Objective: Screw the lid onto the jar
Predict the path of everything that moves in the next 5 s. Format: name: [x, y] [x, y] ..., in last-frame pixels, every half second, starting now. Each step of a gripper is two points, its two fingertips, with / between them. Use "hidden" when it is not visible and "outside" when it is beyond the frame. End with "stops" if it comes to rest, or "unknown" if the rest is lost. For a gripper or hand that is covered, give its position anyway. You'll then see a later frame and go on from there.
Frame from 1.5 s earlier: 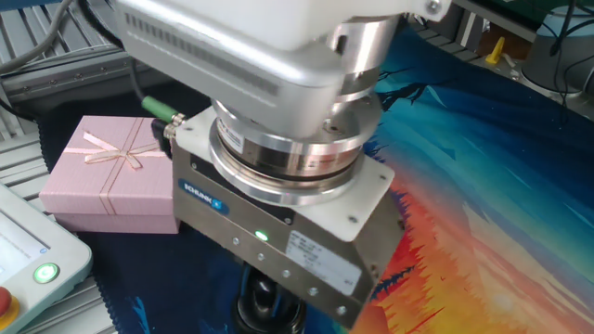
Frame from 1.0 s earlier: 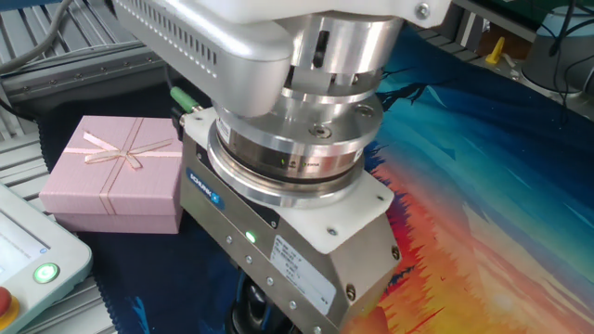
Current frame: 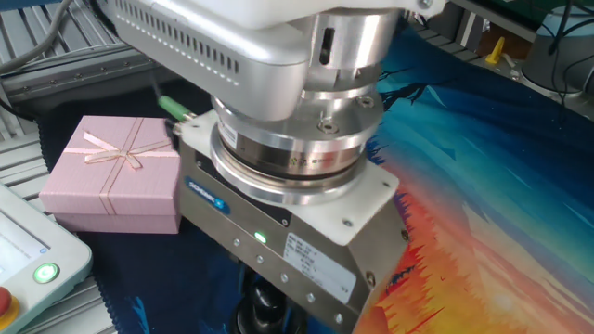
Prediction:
robot gripper: [241, 301]/[285, 326] [243, 313]/[295, 329] [244, 325]/[304, 332] [247, 327]/[303, 332] [250, 324]/[295, 329] [246, 321]/[289, 327] [241, 317]/[284, 325] [236, 313]/[277, 323] [231, 310]/[267, 325] stops

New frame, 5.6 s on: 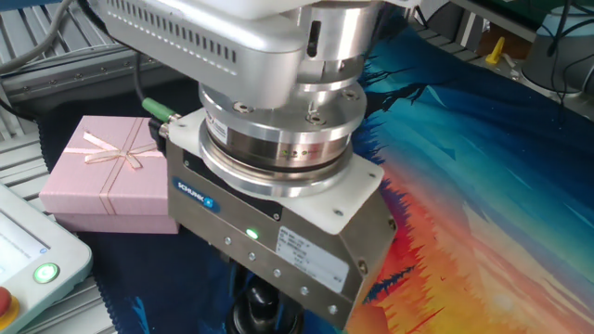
black lid with knob: [264, 318] [265, 319] [265, 319] [265, 318] [271, 317] [263, 314] [255, 312] [251, 311] stops
robot gripper: [232, 300]/[280, 327] [237, 319]/[301, 332] [232, 325]/[300, 332] [236, 314]/[302, 323] [252, 312]/[293, 317] [243, 306]/[283, 314] [235, 300]/[272, 314] [232, 298]/[267, 315] [232, 296]/[273, 319] [226, 291]/[291, 322] [206, 292]/[287, 323]

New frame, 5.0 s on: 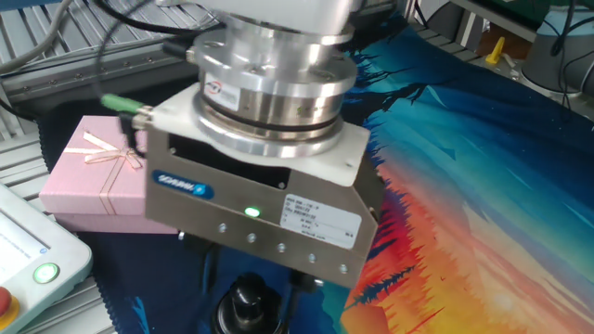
robot gripper: [206, 292]/[287, 323] [202, 303]/[261, 316] [215, 309]/[265, 319] [227, 315]/[268, 321] [230, 312]/[271, 319] [232, 306]/[272, 314] [234, 300]/[275, 309] [233, 300]/[274, 310] [229, 309]/[268, 317] [224, 310]/[263, 317] [220, 304]/[258, 316]

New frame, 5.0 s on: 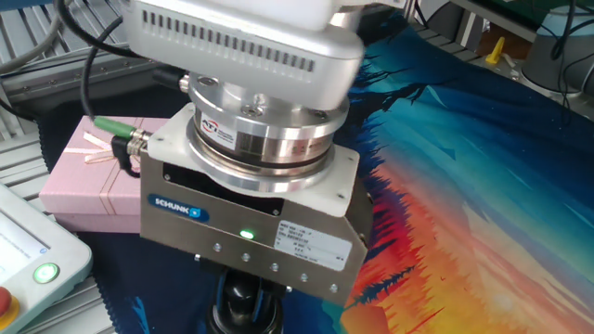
black lid with knob: [244, 312] [243, 313] [242, 314] [244, 313] [245, 312] [252, 304] [273, 292] [293, 281] [309, 271] [322, 261] [334, 256]
clear jar with white label: hidden hidden hidden hidden hidden hidden hidden [291, 323] [304, 316] [317, 307] [328, 303]
robot gripper: [220, 304]/[258, 316] [219, 303]/[253, 322] [218, 301]/[250, 322] [221, 301]/[253, 320] [221, 296]/[254, 316] [228, 290]/[262, 309] [250, 278]/[284, 297] [270, 267]/[305, 287] [287, 257]/[322, 278] [302, 246]/[336, 266] [314, 241]/[348, 261]

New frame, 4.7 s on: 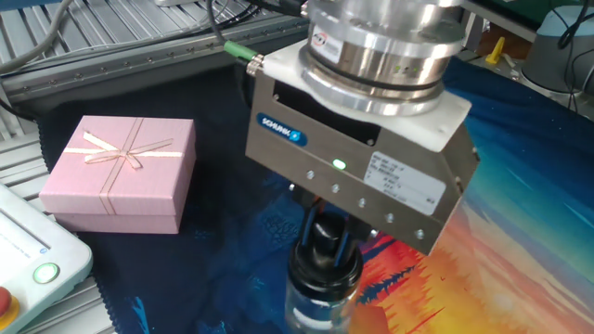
black lid with knob: [325, 259] [340, 255] [354, 251] [365, 249] [381, 248] [385, 248] [385, 252] [383, 255] [381, 259] [377, 263] [374, 267]
clear jar with white label: [320, 305] [334, 301] [346, 297] [356, 296] [371, 294] [375, 295] [374, 297] [372, 300] [370, 302] [367, 307] [364, 311]
robot gripper: [304, 243]/[339, 263] [320, 239]/[354, 259] [335, 235]/[369, 255] [347, 232]/[381, 253] [363, 230]/[398, 252] [368, 231]/[404, 253] [367, 234]/[402, 256] [365, 238]/[399, 260] [363, 242]/[396, 264] [359, 247]/[392, 269] [357, 251]/[390, 273]

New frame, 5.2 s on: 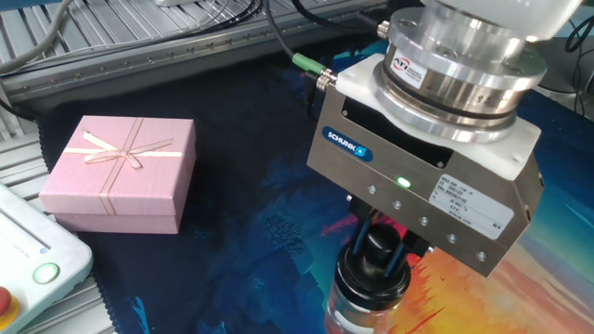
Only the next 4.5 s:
black lid with knob: [373, 269] [369, 275] [366, 281] [366, 284] stops
clear jar with white label: [363, 313] [359, 317] [357, 321] stops
robot gripper: [355, 252]/[389, 275] [352, 259]/[385, 282] [349, 264]/[382, 287] [350, 270]/[383, 291] [348, 275]/[388, 296] [330, 274]/[404, 301] [318, 264]/[401, 292] [316, 246]/[405, 275] [320, 226]/[403, 253] [322, 216]/[392, 241]

